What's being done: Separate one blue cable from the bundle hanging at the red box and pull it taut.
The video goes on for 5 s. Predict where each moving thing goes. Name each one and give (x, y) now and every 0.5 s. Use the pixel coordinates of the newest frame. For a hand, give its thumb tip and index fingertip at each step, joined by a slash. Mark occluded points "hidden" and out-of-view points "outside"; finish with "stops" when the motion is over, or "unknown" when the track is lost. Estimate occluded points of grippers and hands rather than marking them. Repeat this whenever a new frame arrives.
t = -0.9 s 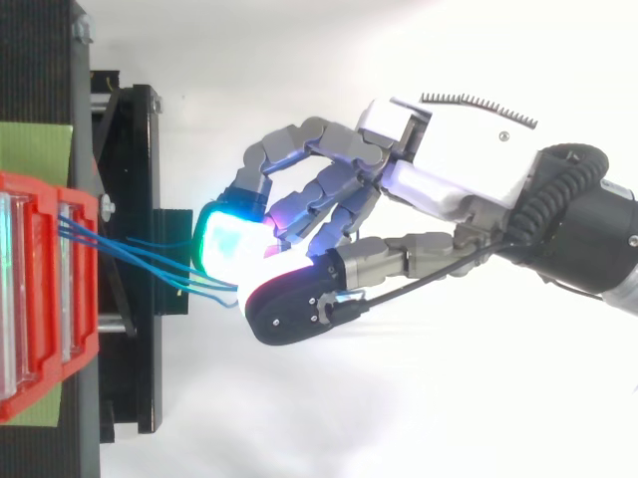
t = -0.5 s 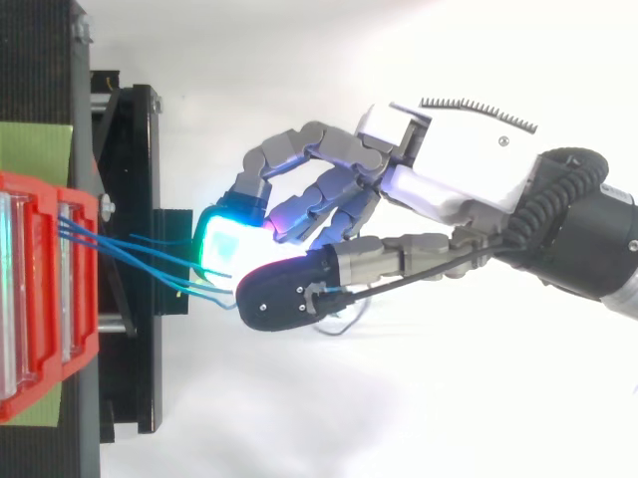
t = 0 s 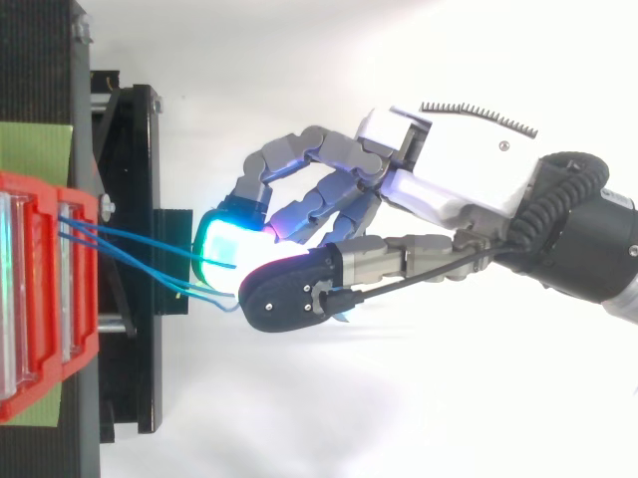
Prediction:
five-fingered robot hand: (245, 292)/(219, 279) (243, 303)/(219, 279) (246, 304)/(220, 278) (248, 306)/(221, 276) (248, 299)/(223, 274) (247, 293)/(224, 272) (248, 292)/(225, 272) (248, 290)/(225, 272) (249, 287)/(226, 272) stops

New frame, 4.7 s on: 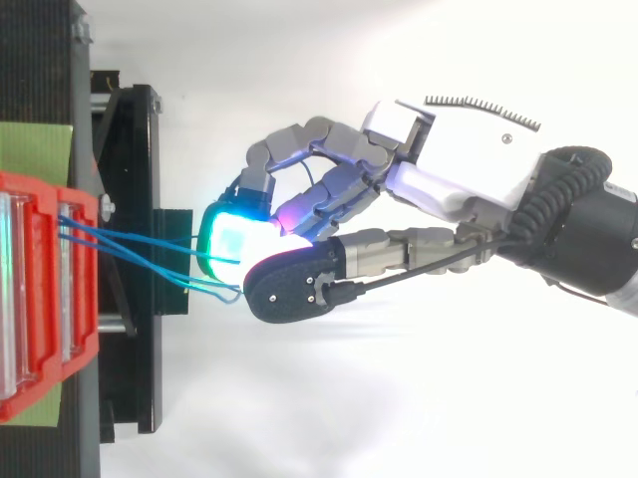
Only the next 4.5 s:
five-fingered robot hand: (249, 283)/(226, 273) (248, 285)/(227, 276) (246, 286)/(228, 279) (245, 288)/(228, 281) (245, 290)/(228, 282) stops

